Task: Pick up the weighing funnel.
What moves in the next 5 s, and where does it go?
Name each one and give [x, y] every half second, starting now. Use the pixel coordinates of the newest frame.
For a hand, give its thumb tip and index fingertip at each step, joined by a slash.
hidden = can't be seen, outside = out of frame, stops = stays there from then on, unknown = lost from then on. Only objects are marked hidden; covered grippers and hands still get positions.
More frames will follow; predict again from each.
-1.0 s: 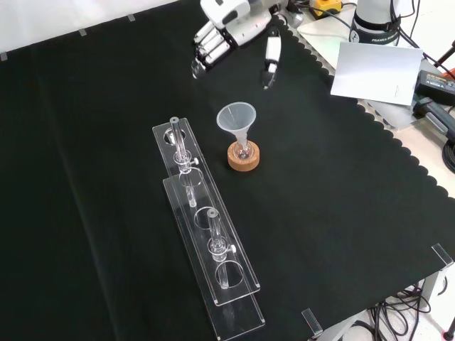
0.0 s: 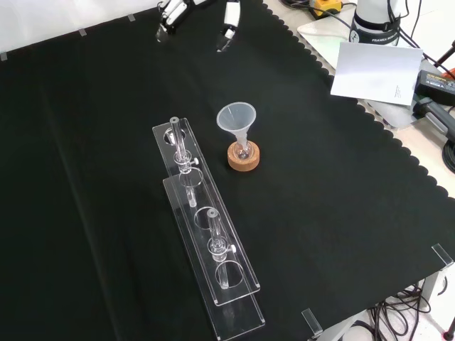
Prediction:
white five-fingered robot hand: [220, 50]/[160, 39] [202, 62]/[148, 56] [195, 82]/[145, 81] [192, 102]/[145, 107] [191, 118]/[146, 124] [194, 127]/[150, 134] [196, 132]/[153, 139] [196, 134]/[154, 140] [195, 135]/[156, 140] stops

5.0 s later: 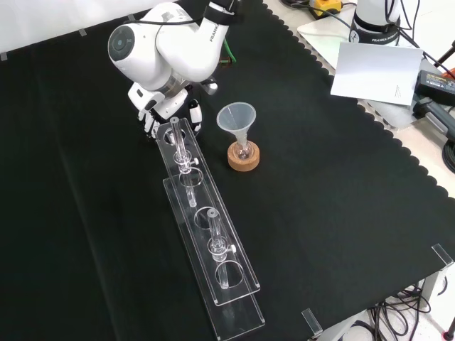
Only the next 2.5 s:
small clear glass weighing funnel: [172, 139] [172, 139] [173, 137] [175, 136] [175, 131] [171, 119]
white five-fingered robot hand: [194, 137]/[156, 143] [193, 139]/[158, 143] [192, 136]/[159, 140] [191, 133]/[160, 137] [190, 128]/[158, 131] [185, 116]/[155, 119]

